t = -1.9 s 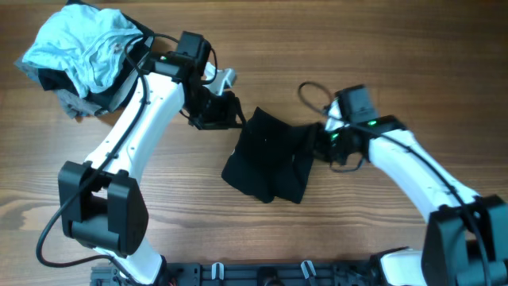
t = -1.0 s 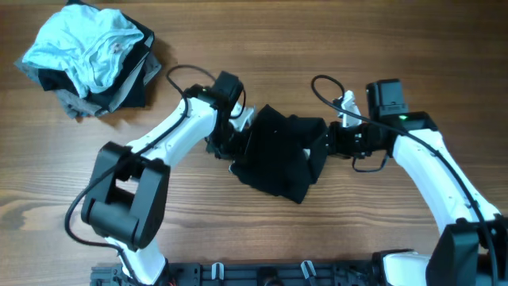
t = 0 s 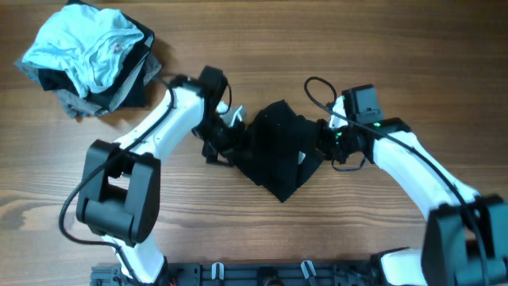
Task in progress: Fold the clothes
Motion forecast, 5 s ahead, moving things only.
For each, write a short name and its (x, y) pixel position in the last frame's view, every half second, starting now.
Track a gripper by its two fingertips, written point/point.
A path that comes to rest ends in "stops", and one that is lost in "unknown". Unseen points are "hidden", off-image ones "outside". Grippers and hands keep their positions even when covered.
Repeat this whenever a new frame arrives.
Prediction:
black garment: (277, 149) (286, 135) (288, 134) (267, 122) (190, 85) (83, 37) (76, 41) (72, 43) stops
robot's left gripper: (235, 165)/(260, 159) (252, 136)/(262, 132) (247, 150)/(269, 137) (268, 147)/(269, 146) (133, 10)/(134, 10) (84, 66)/(100, 48) (66, 71)/(95, 50) (145, 81)/(193, 90) (159, 81)/(207, 92) stops
robot's right gripper: (303, 147)/(303, 148) (303, 141)/(305, 142) (303, 153)/(303, 153) (307, 157)/(307, 157) (332, 134)/(333, 135) (331, 144)/(333, 145) (340, 134)/(341, 134) (343, 92)/(386, 86) (341, 99)/(379, 104) (363, 117)/(420, 97) (343, 156)/(388, 142)

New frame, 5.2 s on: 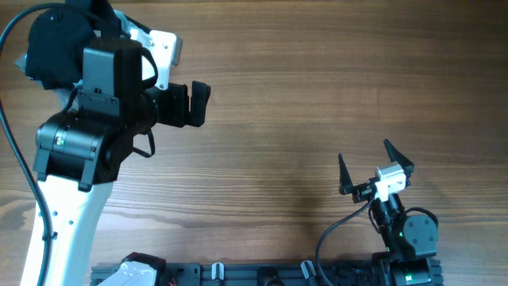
robot's left gripper: (159, 81)/(207, 92) (159, 81)/(207, 92) (117, 76)/(165, 71) (111, 145)/(154, 140) (128, 154)/(166, 150) stops

